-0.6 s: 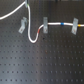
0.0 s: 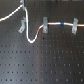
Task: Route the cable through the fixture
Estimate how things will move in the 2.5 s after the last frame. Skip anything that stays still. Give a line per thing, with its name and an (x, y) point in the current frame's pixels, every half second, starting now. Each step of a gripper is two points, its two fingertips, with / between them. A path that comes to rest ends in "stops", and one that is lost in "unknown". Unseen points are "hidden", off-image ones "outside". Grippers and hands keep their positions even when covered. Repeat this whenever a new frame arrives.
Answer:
robot gripper: (24, 10)/(25, 8) (21, 10)/(22, 8) (21, 13)/(23, 11) (20, 14)/(22, 12) (19, 16)/(21, 13) (19, 17)/(20, 14)

